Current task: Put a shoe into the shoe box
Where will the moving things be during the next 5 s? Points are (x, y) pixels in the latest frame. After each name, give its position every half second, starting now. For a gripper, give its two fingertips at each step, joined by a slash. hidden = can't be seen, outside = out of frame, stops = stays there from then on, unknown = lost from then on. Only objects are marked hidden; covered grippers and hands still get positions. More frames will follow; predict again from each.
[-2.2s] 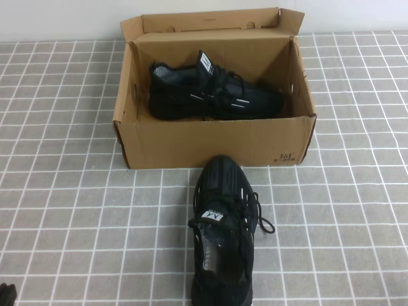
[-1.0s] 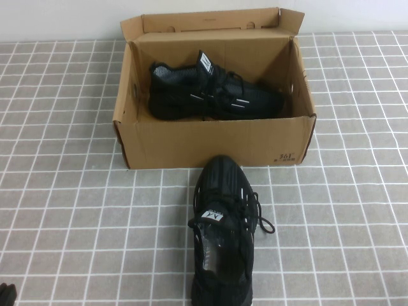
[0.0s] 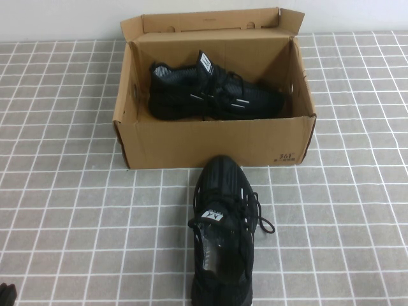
black sneaker: (224, 233) (224, 233) (224, 233) (224, 233) (224, 233) (224, 233) (224, 233) (224, 233) (233, 235) (264, 240) (281, 238)
robot's right gripper: outside outside outside (335, 200)/(335, 200) (239, 273)/(244, 263) (212, 239)/(228, 206) (216, 228)/(229, 196) (220, 224)/(228, 200) (231, 213)/(231, 213) (268, 183)/(268, 182) (272, 184)/(273, 183)

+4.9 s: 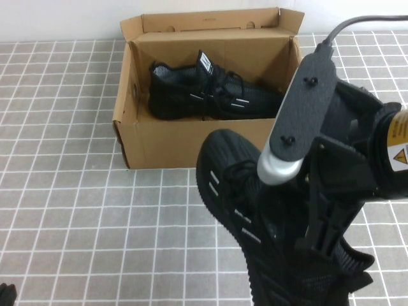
black sneaker: (282, 237) (276, 240) (270, 243) (273, 243) (275, 254) (269, 277) (262, 198) (264, 186) (260, 187) (260, 186) (259, 181)
robot's left gripper: (8, 292)/(8, 292) outside outside (88, 163)/(88, 163) (133, 147)/(133, 147) (166, 176)/(166, 176) (142, 159)/(142, 159) (150, 140)/(150, 140) (185, 182)/(185, 182) (163, 148)/(164, 185) (193, 140)/(194, 186)
robot's right gripper: (275, 181)/(275, 180) (267, 190)/(267, 189) (261, 196)/(262, 195) (264, 195)/(264, 194) (254, 217)/(254, 216) (264, 248)/(264, 247) (251, 133)/(251, 132) (238, 136)/(238, 135) stops

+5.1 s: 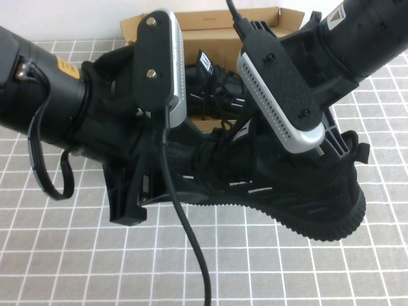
black sneaker: (259, 180) (249, 181) (248, 181) (248, 181) (249, 178) (251, 176) (253, 175) (254, 177) (258, 175) (260, 175) (247, 157)
robot's left gripper: (196, 141)/(197, 186) (201, 151)/(202, 195) (196, 134)/(197, 178) (180, 113)/(184, 165) (184, 118)/(189, 175) (193, 127)/(195, 181) (213, 132)/(214, 188) (216, 138)/(217, 191) (217, 146)/(218, 180) (219, 157)/(220, 170) (212, 166)/(213, 172)
robot's right gripper: (238, 137)/(238, 136) (228, 138)/(228, 137) (227, 138)/(227, 137) (227, 139)/(227, 138) (227, 139)/(227, 138) (228, 139)/(228, 138) (228, 139)/(227, 138) (228, 140)/(228, 139) (228, 139)/(228, 138) (230, 139)/(229, 138) (252, 149)/(240, 117)

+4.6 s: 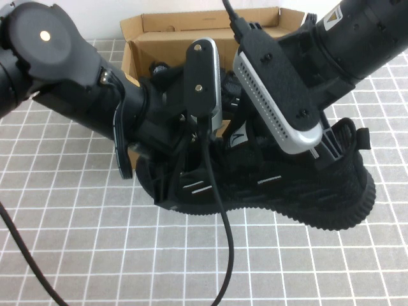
black sneaker: (260, 175) (244, 153) (227, 131) (218, 113) (221, 102) (223, 90) (223, 91) (222, 95) (220, 100) (220, 106) (219, 111)
robot's left gripper: (219, 157)/(219, 171) (210, 167)/(210, 172) (197, 144)/(197, 149) (187, 77)/(187, 82) (205, 63)/(205, 67) (204, 77)/(205, 81) (206, 86)/(206, 89) (203, 95)/(203, 97) (203, 97)/(203, 100) (204, 104)/(204, 107) (205, 115)/(205, 117)
robot's right gripper: (233, 140)/(231, 137) (259, 142)/(248, 110) (330, 64)/(332, 52) outside outside outside outside outside outside outside outside

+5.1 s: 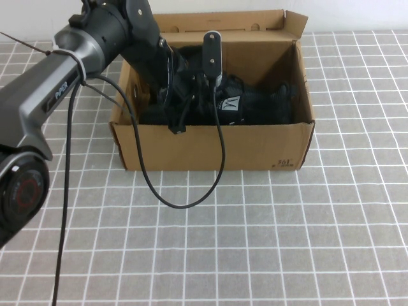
robot's left gripper: (205, 114)/(205, 116) (214, 92)/(214, 115) (204, 22)/(207, 40) outside outside outside (8, 226)/(8, 226) (8, 227)/(8, 227) stops

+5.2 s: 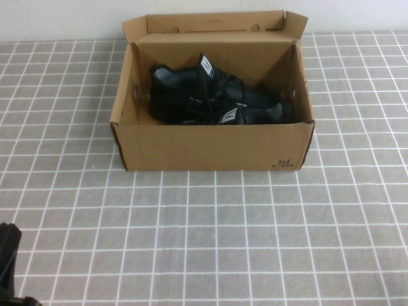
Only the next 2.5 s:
robot's left gripper: (11, 228)/(11, 228) (11, 228)/(11, 228) (9, 227)/(9, 227) outside outside outside

